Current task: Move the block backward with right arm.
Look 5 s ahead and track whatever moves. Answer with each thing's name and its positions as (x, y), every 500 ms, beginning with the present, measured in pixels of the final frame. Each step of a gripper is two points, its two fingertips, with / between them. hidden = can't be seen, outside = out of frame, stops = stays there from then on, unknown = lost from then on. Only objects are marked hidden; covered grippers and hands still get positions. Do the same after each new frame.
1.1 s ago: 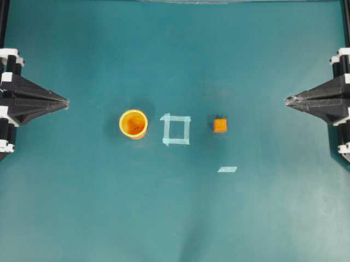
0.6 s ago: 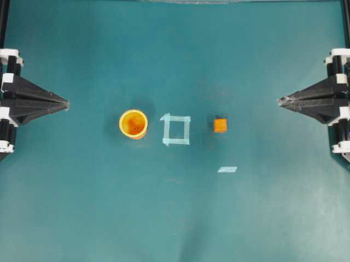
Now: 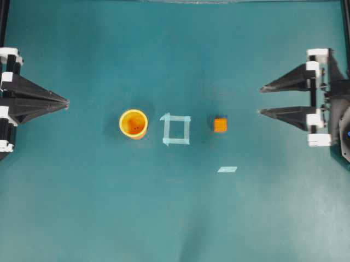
orange block: (220, 125) (220, 125) (220, 125) (222, 123) (224, 120) (226, 117) (225, 103) (225, 78) (227, 42) (227, 11) hidden
robot's right gripper: (264, 121)/(264, 82) (232, 125)/(234, 91) (223, 137)/(223, 105) (221, 142)/(221, 111) (215, 138)/(216, 112) (221, 131)/(222, 106) (219, 123)/(220, 96) (215, 96)/(221, 69) (216, 52)/(227, 28) (214, 16)/outside outside

